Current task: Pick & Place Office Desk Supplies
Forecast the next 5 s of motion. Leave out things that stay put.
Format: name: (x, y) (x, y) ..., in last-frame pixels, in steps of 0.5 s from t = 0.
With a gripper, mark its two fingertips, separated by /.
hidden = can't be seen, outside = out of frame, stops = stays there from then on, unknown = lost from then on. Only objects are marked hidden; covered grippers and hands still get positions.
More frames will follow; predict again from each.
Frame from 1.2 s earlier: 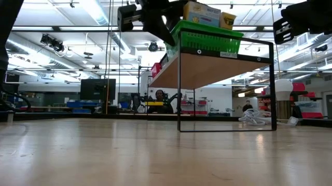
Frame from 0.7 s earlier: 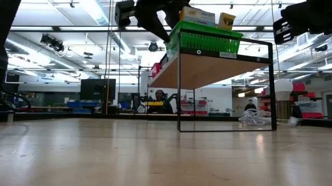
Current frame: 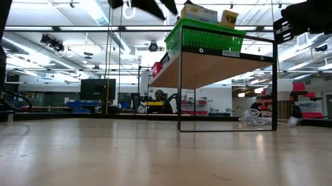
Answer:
robot's left gripper: (176, 17)/(165, 23) outside outside outside outside outside outside (74, 14)/(58, 4) (78, 21)/(63, 11) (77, 22)/(62, 12) (84, 38)/(72, 30)
robot's right gripper: (289, 6)/(284, 9) outside outside outside outside outside outside (287, 1)/(284, 4) (273, 22)/(271, 24) (290, 16)/(286, 18) (265, 47)/(264, 48)

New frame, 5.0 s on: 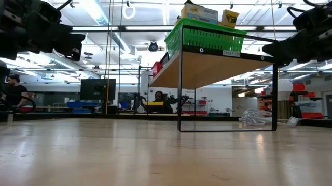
robot's left gripper: (84, 38)/(72, 30) (82, 42)/(70, 35) (81, 38)/(69, 31) (90, 47)/(83, 41) stops
robot's right gripper: (265, 47)/(264, 48) (260, 57)/(259, 57) (259, 60)/(258, 60) stops

